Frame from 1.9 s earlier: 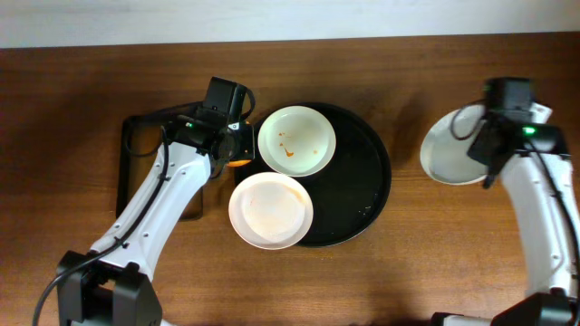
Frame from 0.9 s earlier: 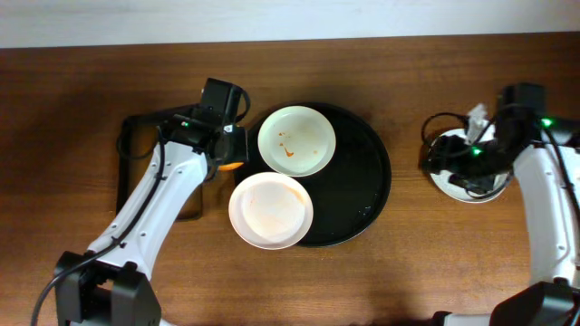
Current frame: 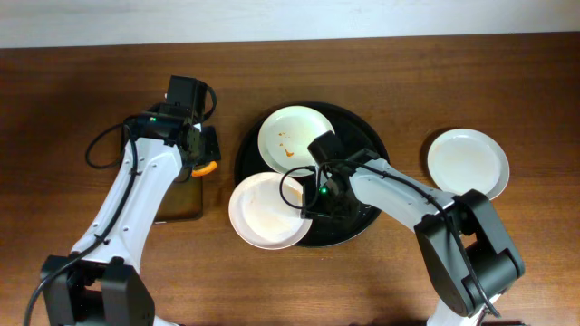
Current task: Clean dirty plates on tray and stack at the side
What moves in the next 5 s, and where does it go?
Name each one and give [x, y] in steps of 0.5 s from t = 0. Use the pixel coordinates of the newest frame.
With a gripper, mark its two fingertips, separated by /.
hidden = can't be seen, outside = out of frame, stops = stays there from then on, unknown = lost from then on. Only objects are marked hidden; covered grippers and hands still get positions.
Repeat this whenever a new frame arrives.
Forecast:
pale pink plate: [271, 210] [266, 212] [330, 181] [364, 156] [370, 144] [375, 132] [448, 142] [465, 162] stops
cream plate: [296, 141] [296, 141] [296, 141] [296, 141] [296, 141] [296, 141] [296, 141] [296, 141] [296, 141] [296, 141] [304, 162]
robot's right gripper: [302, 216]/[314, 218] [303, 222]/[303, 222] [368, 173]/[368, 173] [400, 149]/[401, 149] [402, 138]/[402, 138] [410, 136]/[410, 136] [523, 157]/[523, 157] [472, 151]/[508, 178] [334, 142]/[363, 144] [325, 156]/[339, 159] [341, 175]/[341, 175]

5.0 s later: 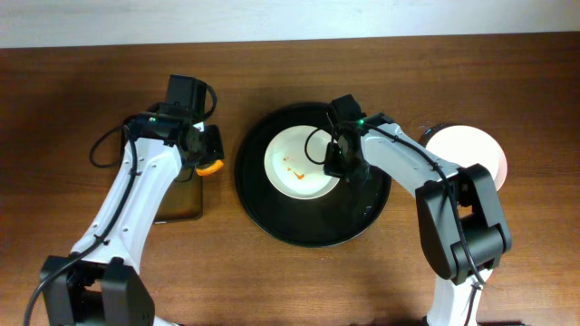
cream plate: [304, 162] [307, 168] [308, 168] [308, 168] [307, 168] [307, 169] [317, 171] [317, 171] [317, 171] [317, 171] [312, 172]
orange and green sponge: [209, 154] [284, 155] [304, 171] [314, 182] [290, 164] [265, 133] [224, 139] stops
robot's left gripper: [205, 154]/[205, 154] [283, 157]/[283, 157] [307, 171]/[307, 171] [311, 182]/[311, 182] [284, 163]/[284, 163] [259, 132]/[259, 132] [220, 135]/[220, 135] stops
robot's right gripper: [341, 175]/[341, 175] [344, 179]/[345, 179] [345, 179]/[345, 179] [345, 180]/[345, 180] [345, 180]/[345, 180] [346, 179]/[346, 179] [391, 142]/[391, 142] [355, 159]/[367, 160] [352, 173]/[353, 173] [370, 145]/[370, 145] [347, 166]/[359, 166]

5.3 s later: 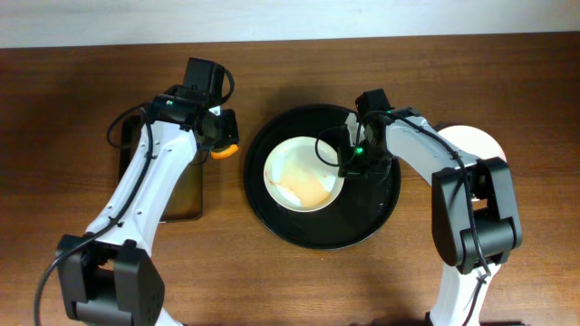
cream plate: [304, 174] [307, 174] [323, 169] [339, 165] [341, 168] [341, 170] [342, 170] [342, 169] [349, 155] [355, 140] [361, 127]
orange and green sponge: [224, 140] [224, 140] [253, 141] [282, 142] [313, 170] [309, 187] [310, 188] [304, 189] [261, 163] [230, 147] [224, 147]
robot's left gripper: [220, 137]/[220, 137] [220, 137]/[220, 137] [220, 137]/[220, 137] [278, 142]/[278, 142] [322, 174]/[322, 174] [304, 188]/[304, 188] [310, 190]/[310, 190] [304, 189]/[304, 189] [275, 151]/[275, 151] [220, 142]/[220, 142] [220, 142]/[220, 142]
robot's right gripper: [340, 175]/[340, 175] [345, 171]/[346, 171] [380, 145]/[381, 145] [375, 155]/[375, 155] [374, 156]/[374, 156] [374, 156]/[374, 156] [374, 157]/[374, 157] [374, 157]/[374, 157] [375, 158]/[375, 158] [384, 129]/[384, 129] [388, 121]/[388, 121]

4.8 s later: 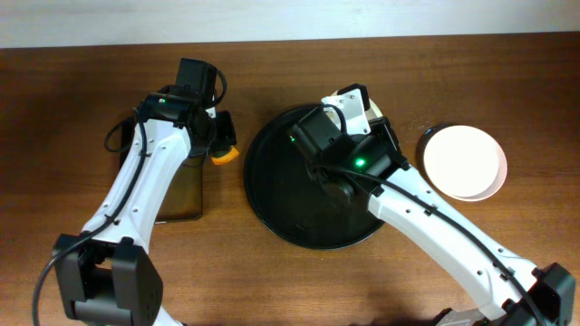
cream plate: [358, 130] [373, 123] [437, 128] [465, 163] stops
orange and green sponge: [224, 147] [224, 147] [224, 147] [217, 148] [180, 158] [175, 168] stops
robot's left gripper: [220, 142]/[220, 142] [220, 142]/[220, 142] [220, 142]/[220, 142] [220, 143]/[220, 143] [158, 150]/[158, 150] [162, 169]/[186, 167] [161, 176]/[205, 169] [143, 191]/[194, 186] [135, 227]/[189, 224] stops
robot's right gripper: [384, 125]/[384, 125] [391, 119]/[391, 119] [509, 141]/[509, 141] [490, 159]/[510, 176] [391, 157]/[419, 161] [387, 157]/[416, 160] [379, 154]/[423, 154] [400, 181]/[449, 180] [407, 191]/[457, 189] [418, 197]/[471, 193] [420, 193]/[471, 191]

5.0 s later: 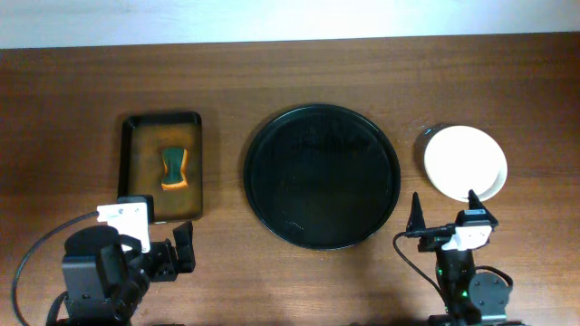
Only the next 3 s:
robot's left gripper: [136, 228]/[190, 225] [136, 228]/[190, 225] [132, 228]/[187, 225] [147, 198]/[199, 201] [157, 206]/[206, 209] stops
robot's right gripper: [418, 194]/[469, 192] [408, 201]/[457, 196] stops

